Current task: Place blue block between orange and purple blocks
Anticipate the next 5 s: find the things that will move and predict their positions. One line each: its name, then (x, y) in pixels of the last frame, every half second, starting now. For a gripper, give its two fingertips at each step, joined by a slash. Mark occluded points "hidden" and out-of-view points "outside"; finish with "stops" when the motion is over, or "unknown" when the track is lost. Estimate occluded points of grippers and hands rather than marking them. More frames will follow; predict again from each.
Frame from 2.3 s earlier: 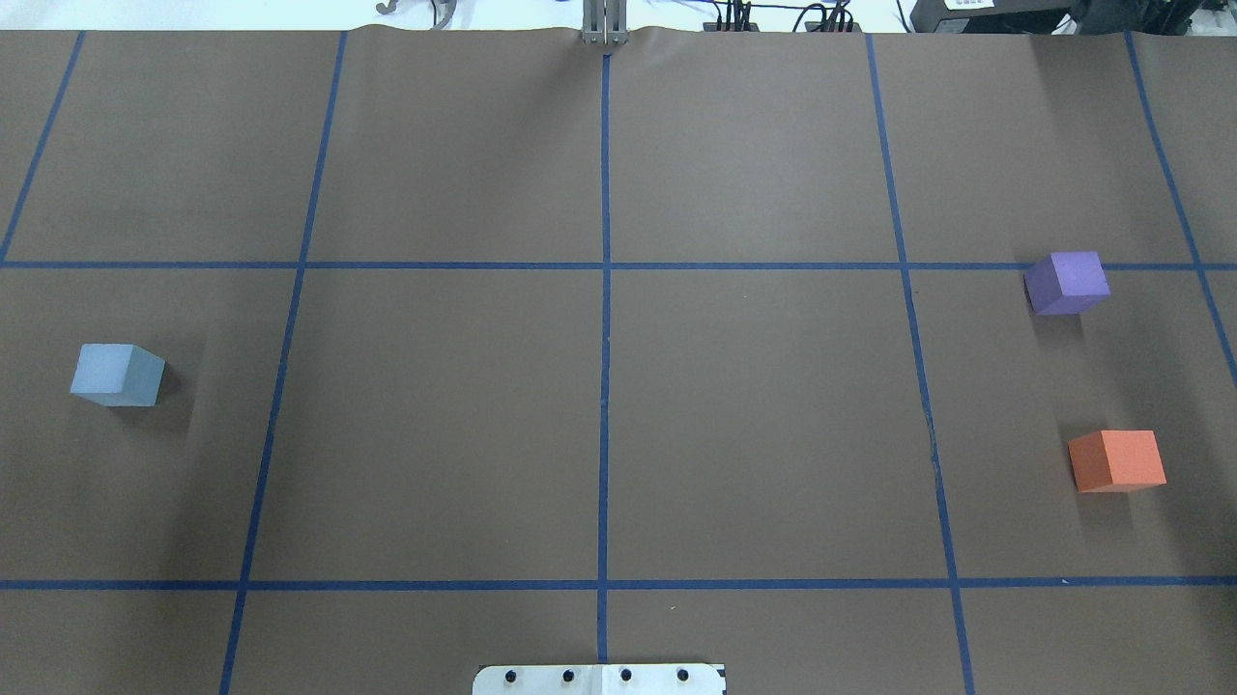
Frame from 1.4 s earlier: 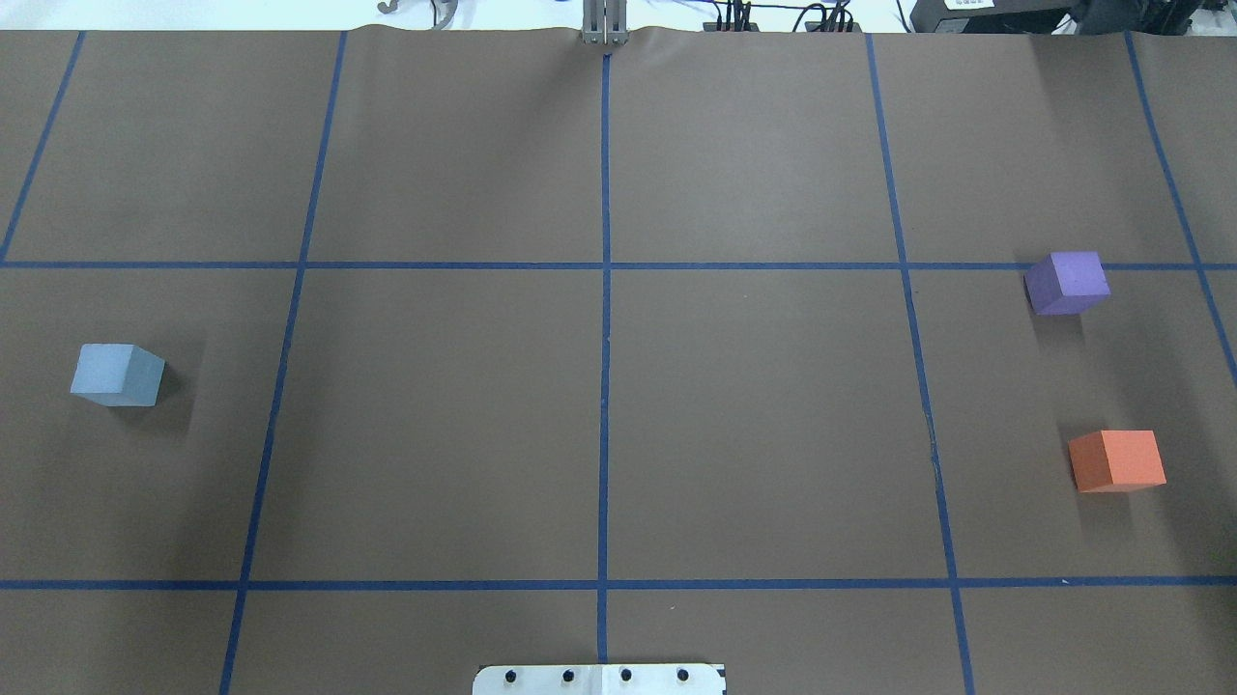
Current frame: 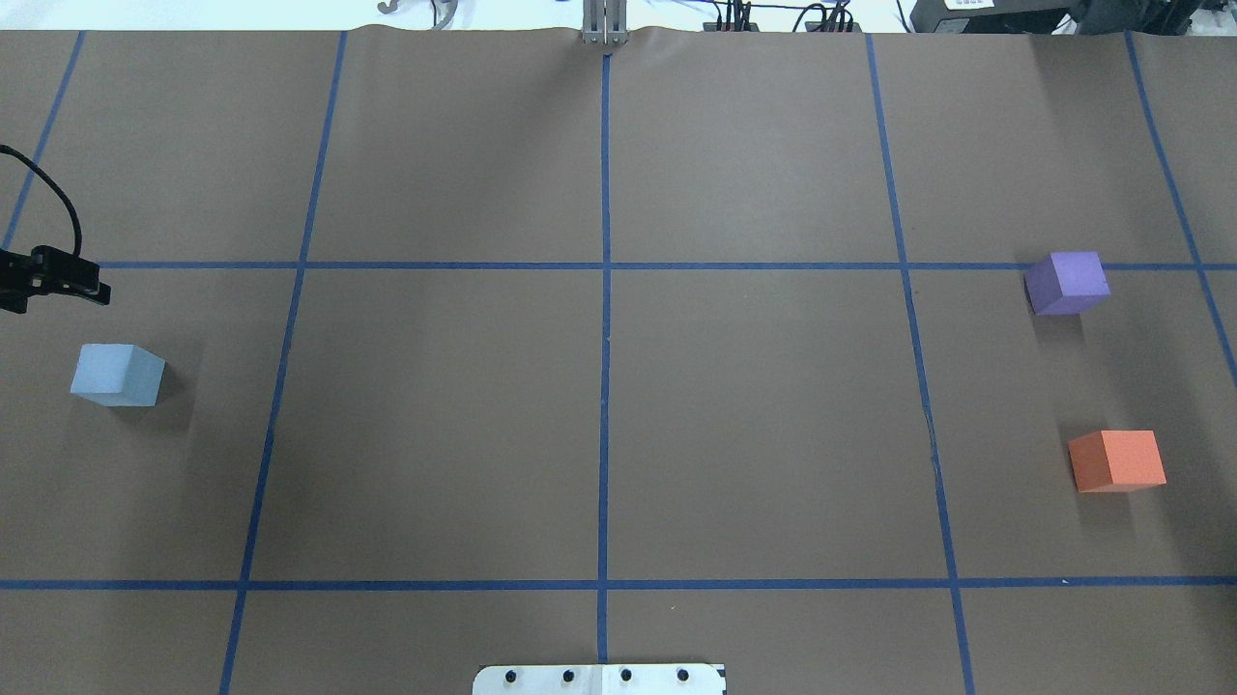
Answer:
light blue block: (118, 375) (118, 375) (118, 375) (118, 375) (125, 370) (155, 339) (280, 305) (451, 303) (572, 319) (595, 337) (602, 345)
robot's left gripper: (27, 302)/(104, 296) (56, 347)/(134, 346) (64, 366)/(141, 367) (78, 377)/(154, 379) (98, 381)/(149, 383) (118, 351)/(168, 353) (241, 290)/(294, 289) (449, 306)/(501, 302) (567, 326)/(615, 328) (582, 347)/(627, 350) (574, 349)/(632, 354)

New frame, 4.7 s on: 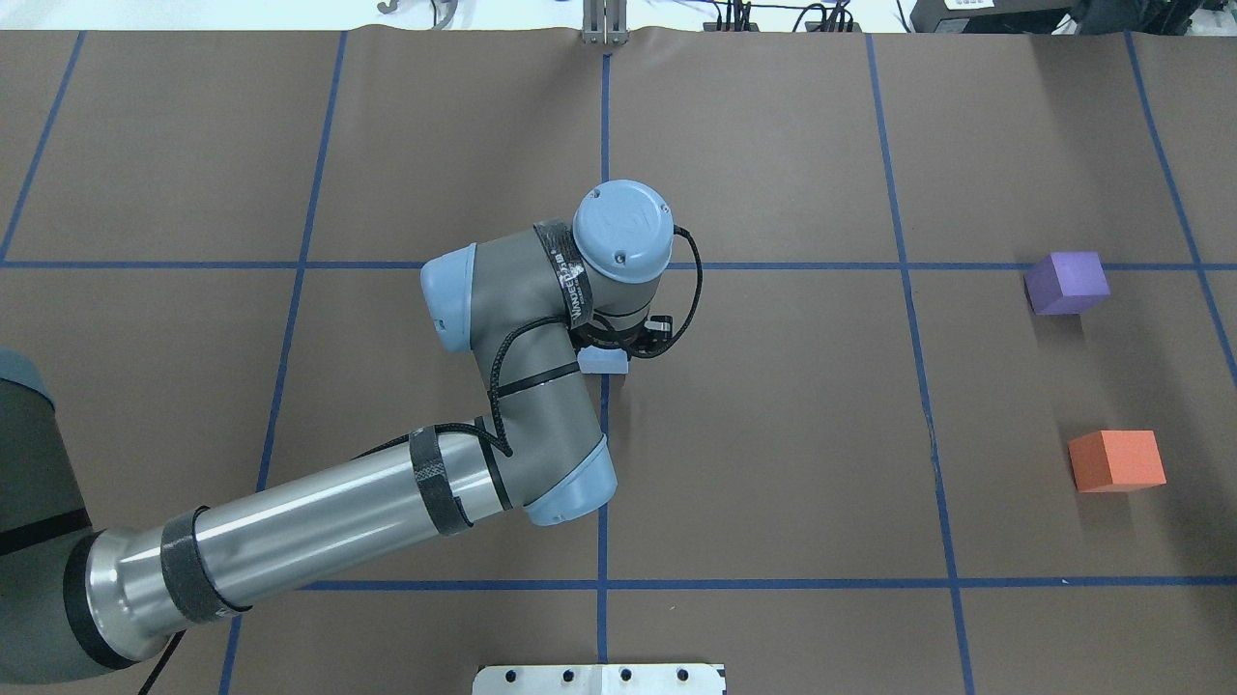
light blue block: (603, 344) (601, 346) (601, 346) (601, 346) (601, 346) (601, 346) (602, 345) (603, 345) (605, 344) (651, 317) (855, 275)
robot's left gripper: (581, 350)/(625, 354) (571, 342)/(642, 347) (562, 291)/(640, 291) (413, 214)/(493, 223) (180, 191)/(261, 213) outside/(92, 212) outside/(56, 205) outside/(41, 206) outside/(36, 205) outside/(28, 204) outside
robot's right gripper: outside outside (1191, 183)/outside (930, 182)/(1009, 191) (712, 247)/(797, 251) (598, 280)/(678, 278) (567, 319)/(640, 316) (570, 347)/(641, 342) (581, 352)/(638, 348) (621, 321)/(669, 319) (829, 271)/(883, 266)

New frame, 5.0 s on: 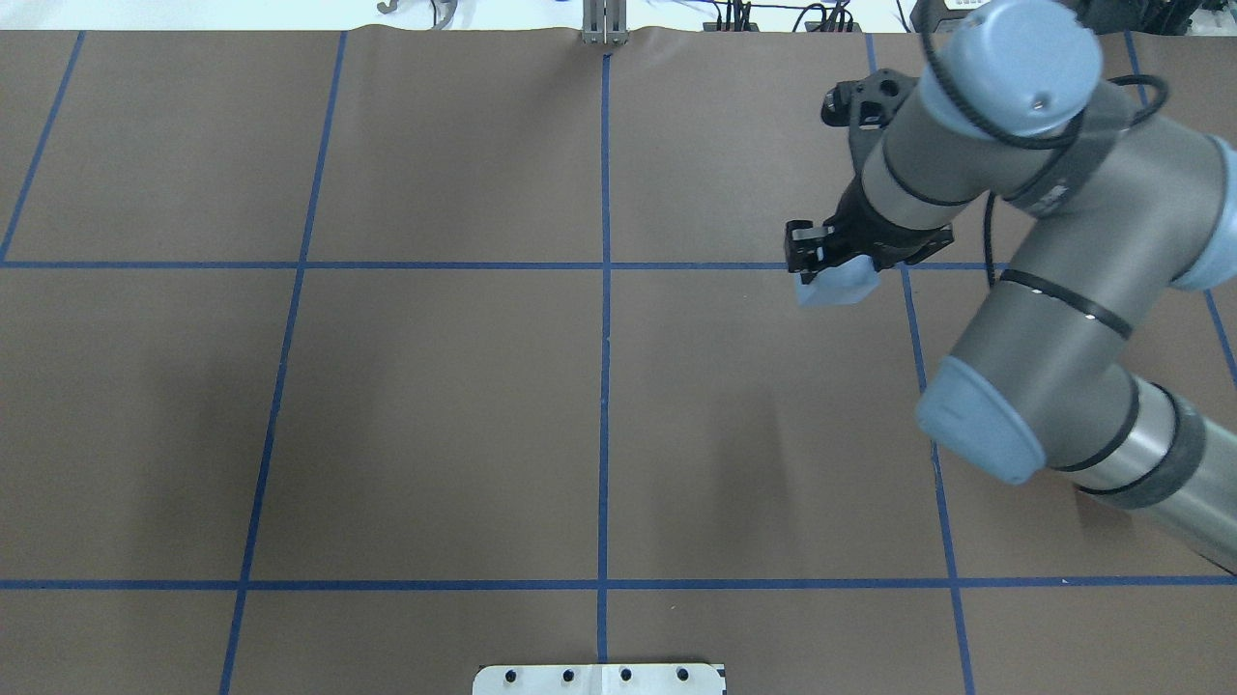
light blue block: (835, 276) (1098, 266) (1150, 299) (1141, 341) (1108, 354) (1094, 353) (1092, 365) stops
robot's right gripper: (810, 275)/(864, 270) (1076, 258)/(1131, 249) (1143, 301)/(1194, 295) (1125, 349)/(1173, 344) (1083, 359)/(1130, 354) (1074, 355)/(1121, 351) (1073, 367)/(1119, 363) (1063, 365)/(1137, 358) (1084, 337)/(1161, 330) (1225, 280)/outside outside

